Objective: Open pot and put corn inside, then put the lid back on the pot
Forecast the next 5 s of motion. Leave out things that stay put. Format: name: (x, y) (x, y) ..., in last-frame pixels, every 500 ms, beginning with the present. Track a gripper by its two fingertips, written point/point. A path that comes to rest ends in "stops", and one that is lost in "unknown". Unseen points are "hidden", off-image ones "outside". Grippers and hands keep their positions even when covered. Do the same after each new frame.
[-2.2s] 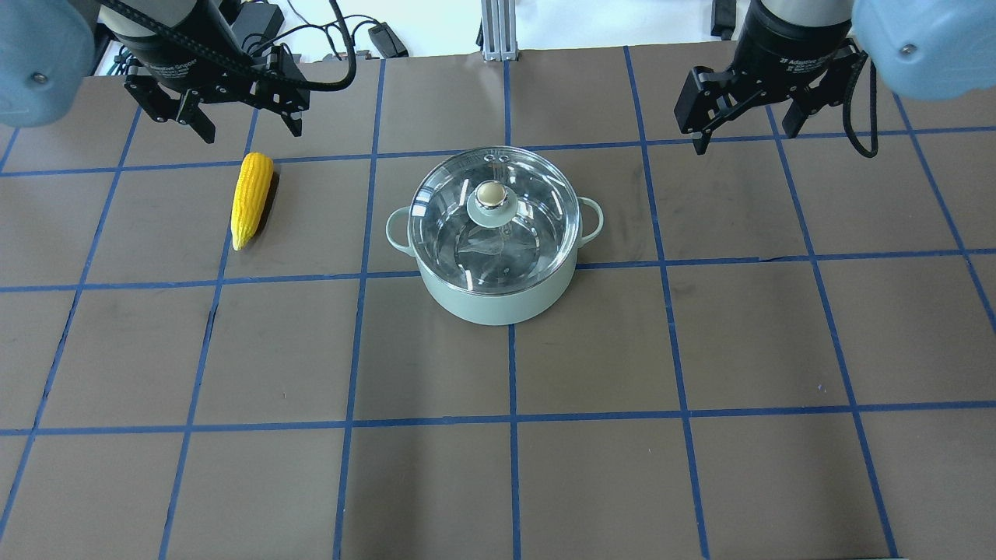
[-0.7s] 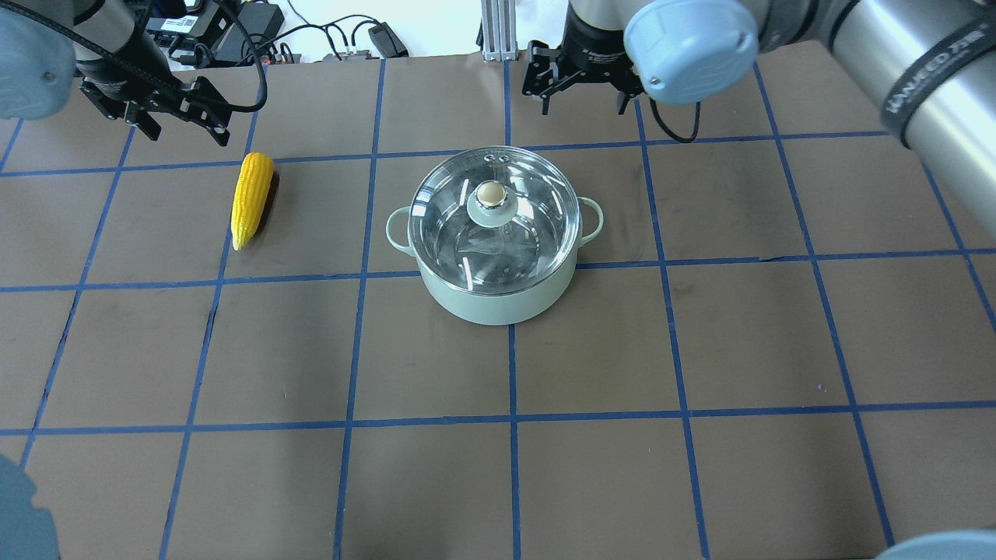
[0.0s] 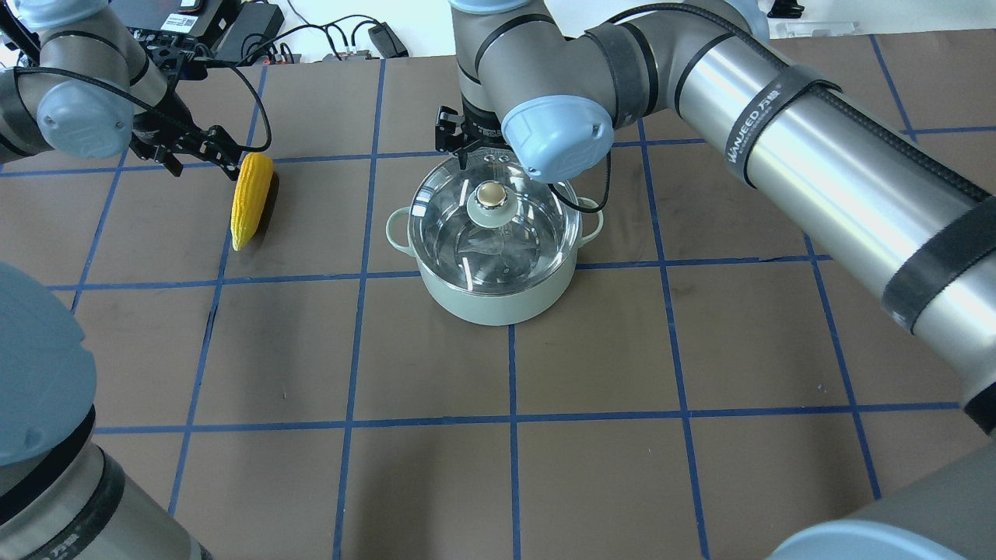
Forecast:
yellow corn cob: (251, 199) (251, 199) (252, 200) (249, 194) (241, 166) (305, 137) (410, 138) (464, 198) (491, 232) stops
glass pot lid with knob: (495, 219) (495, 219) (495, 215) (544, 183) (690, 136) (818, 139) (882, 151) (881, 152) (875, 147) (872, 142) (811, 131)
robot's left gripper: (183, 173)/(235, 176) (213, 192)/(259, 192) (228, 205)/(271, 204) (243, 205)/(270, 204) (225, 172)/(248, 171) (305, 130)/(326, 128) (418, 154)/(439, 151) (467, 206)/(488, 203) (486, 231)/(505, 229) (469, 225)/(517, 219) (416, 187)/(478, 181)
robot's right gripper: (461, 166)/(524, 175) (458, 187)/(517, 195) (472, 197)/(504, 201) (483, 163)/(517, 167) (667, 102)/(705, 104) (819, 109)/(858, 107) (854, 123)/(891, 121) (852, 125)/(890, 123) (849, 121)/(887, 119) (843, 114)/(881, 112) (816, 108)/(855, 106)

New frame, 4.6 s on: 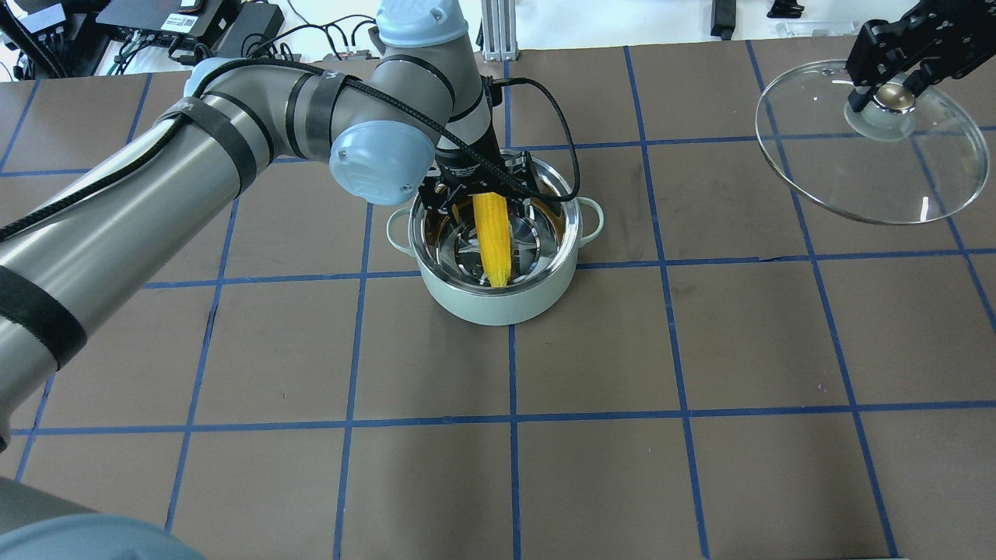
glass pot lid with knob: (871, 142) (789, 128) (664, 135) (540, 184) (489, 211) (490, 217) stops
robot's left gripper: (462, 220)/(518, 213) (387, 169)/(450, 163) (265, 117)/(333, 112) (206, 94)/(283, 90) (200, 98)/(280, 93) (202, 110)/(283, 103) (218, 137)/(299, 130) (226, 160)/(305, 154) stops
robot's right gripper: (843, 113)/(881, 112) (787, 103)/(825, 101) (642, 106)/(678, 107) (513, 144)/(548, 147) (459, 188)/(493, 189) stops

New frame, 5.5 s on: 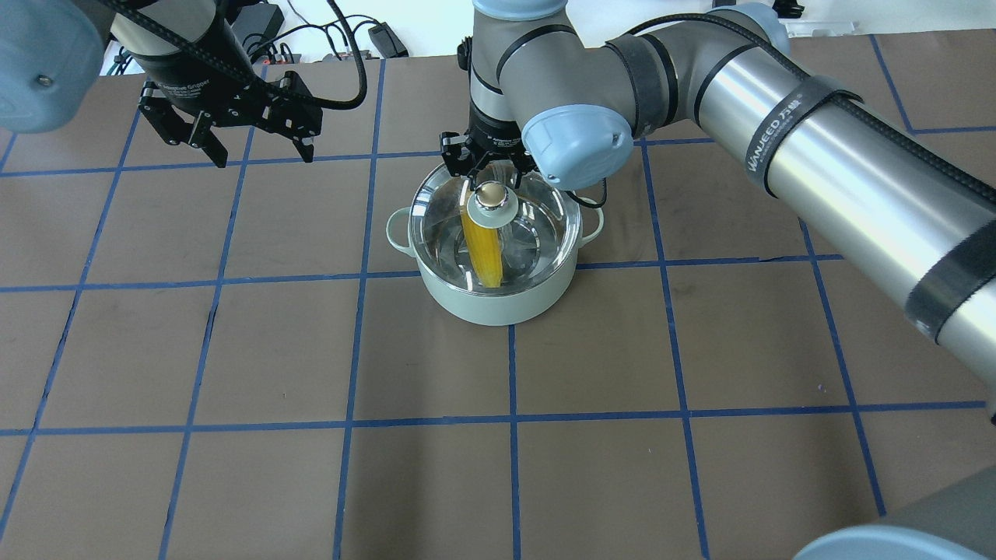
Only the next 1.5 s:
robot's right gripper: (466, 188)/(506, 186) (470, 183)/(511, 182) (536, 131)/(588, 132) (632, 121)/(711, 119)

